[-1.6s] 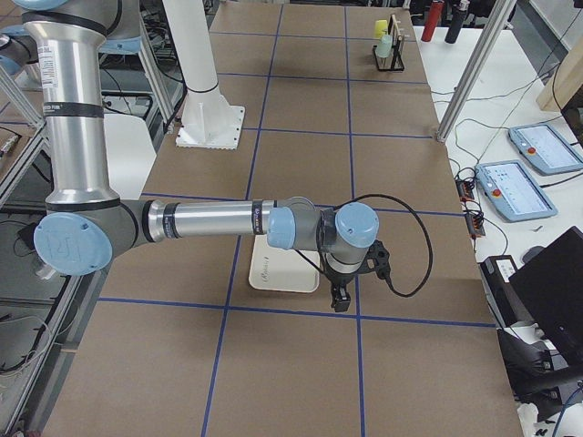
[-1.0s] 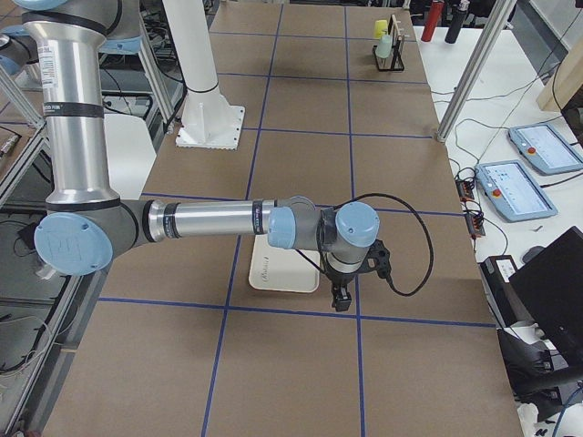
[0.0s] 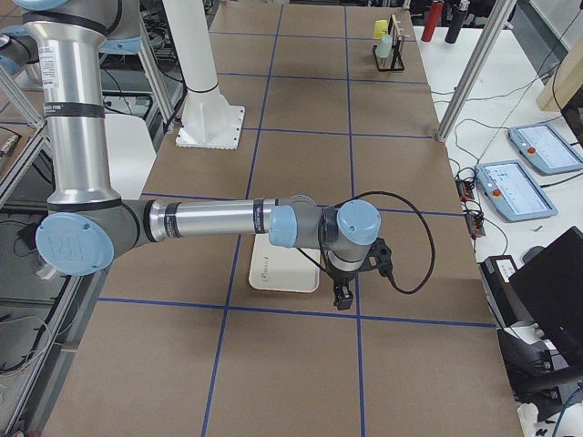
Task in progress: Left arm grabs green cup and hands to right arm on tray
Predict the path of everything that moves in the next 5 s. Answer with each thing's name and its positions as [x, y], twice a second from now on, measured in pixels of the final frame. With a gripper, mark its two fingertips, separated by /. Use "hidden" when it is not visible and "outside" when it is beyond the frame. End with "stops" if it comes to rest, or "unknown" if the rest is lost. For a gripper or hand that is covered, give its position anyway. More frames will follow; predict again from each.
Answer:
robot's left gripper: outside outside/[353, 2] [361, 4]/[362, 11] [364, 16]/[368, 25] [371, 26]/[375, 37] [381, 33]/[386, 44] [382, 36]/[386, 48] [381, 36]/[385, 48] stops

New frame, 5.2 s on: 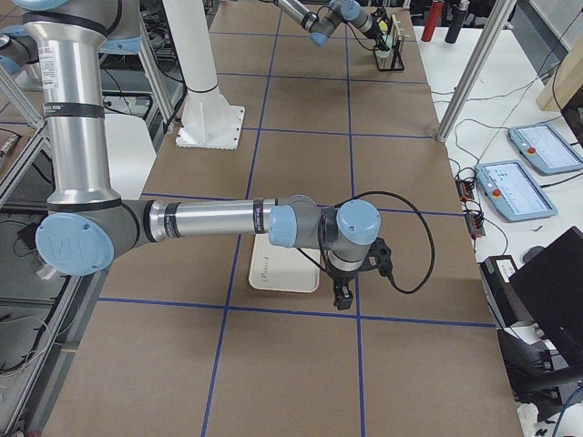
light green cup: [383, 46] [383, 46] [384, 45] [385, 43] [386, 41] [388, 39] [388, 34] [389, 26] [389, 18] [389, 13] [386, 17]
robot's left gripper: [380, 41]/[384, 52] [381, 40]/[384, 52] [382, 39]/[385, 50] [384, 37]/[387, 47] [385, 35]/[388, 44] [386, 34]/[388, 43] [386, 30]/[388, 39] [385, 23]/[387, 31] [387, 13]/[389, 21] [388, 6]/[391, 13] [386, 11]/[391, 15]
robot's right gripper: [330, 271]/[337, 303] [329, 271]/[337, 303] [329, 271]/[336, 303] [328, 271]/[336, 303] [328, 272]/[335, 304] [328, 272]/[335, 304] [328, 272]/[335, 303] [327, 272]/[334, 304] [328, 271]/[335, 302] [339, 259]/[347, 290] [362, 224]/[368, 252]

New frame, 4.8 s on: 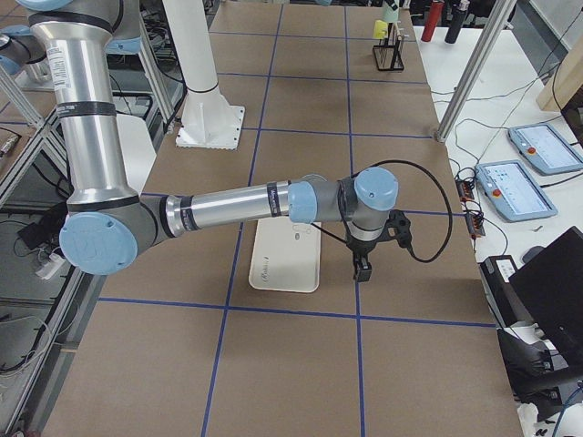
light green cup: [390, 11] [381, 25] [372, 40] [363, 54] [355, 51] [347, 47] [341, 45] [337, 45] [333, 45] [330, 47] [327, 48]
robot's left gripper: [388, 6]/[392, 12] [379, 23]/[385, 26] [367, 42]/[375, 41] [356, 56]/[365, 52] [352, 55]/[363, 46] [344, 53]/[357, 41] [329, 54]/[343, 44] [325, 54]/[339, 44] [325, 53]/[339, 43] [323, 54]/[338, 45] [319, 58]/[333, 49]
robot's right gripper: [353, 240]/[360, 270] [367, 202]/[372, 228] [370, 172]/[374, 196] [369, 132]/[370, 157] [362, 93]/[360, 119] [348, 72]/[347, 99] [336, 66]/[336, 92] [325, 64]/[325, 90] [320, 58]/[321, 84] stops

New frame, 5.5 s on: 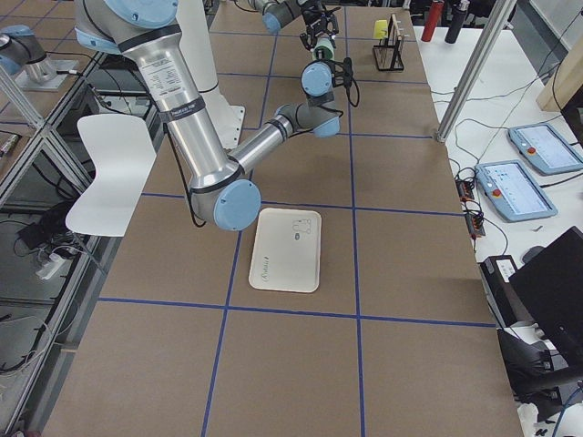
light green cup: [324, 50] [323, 51] [321, 51] [319, 52] [319, 52] [319, 52] [320, 53] [321, 53] [333, 68] [347, 86] [348, 121]
robot's right gripper: [321, 60]/[322, 82] [322, 61]/[322, 78] [322, 61]/[322, 77] [322, 63]/[322, 75] [322, 64]/[322, 73] [321, 63]/[322, 70] [322, 66]/[322, 67] [323, 67]/[323, 68] [335, 75]/[335, 76] [352, 100]/[353, 101] [363, 136]/[364, 137]

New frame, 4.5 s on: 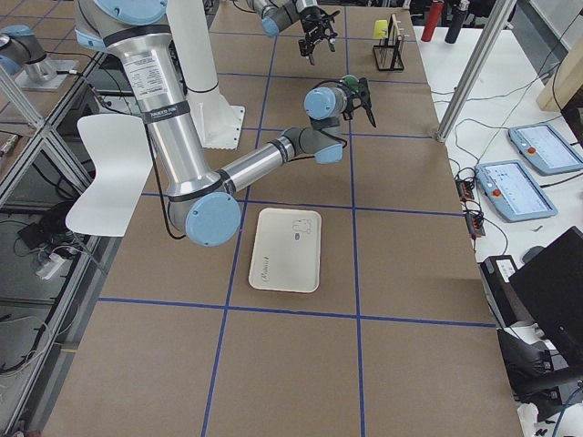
light green cup: [348, 86] [348, 122] [347, 158] [338, 193] [309, 223] [297, 226] [292, 233] stops
robot's left gripper: [311, 66]/[329, 54] [315, 69]/[329, 59] [319, 60]/[330, 57] [327, 42]/[335, 45] [330, 33]/[337, 39] [331, 32]/[337, 39] [331, 32]/[337, 39] [331, 32]/[337, 38] [335, 25]/[340, 33] [342, 10]/[344, 20] outside/[335, 2]
robot's right gripper: [353, 102]/[353, 103] [363, 137]/[364, 138] [349, 185]/[350, 186] [325, 223]/[325, 224] [310, 229]/[310, 229] [302, 236]/[302, 236] [296, 240]/[296, 241] [293, 234]/[298, 248] [295, 221]/[303, 245] [311, 220]/[323, 246] [313, 230]/[324, 259]

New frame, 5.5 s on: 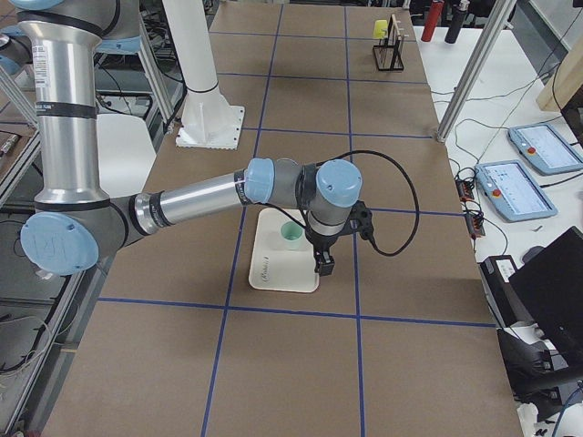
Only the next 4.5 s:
robot's right gripper: [310, 239]/[318, 270] [305, 250]/[311, 282] [304, 258]/[309, 291] [304, 266]/[308, 300] [311, 275]/[316, 309] [316, 272]/[322, 305] [318, 267]/[324, 299] stops

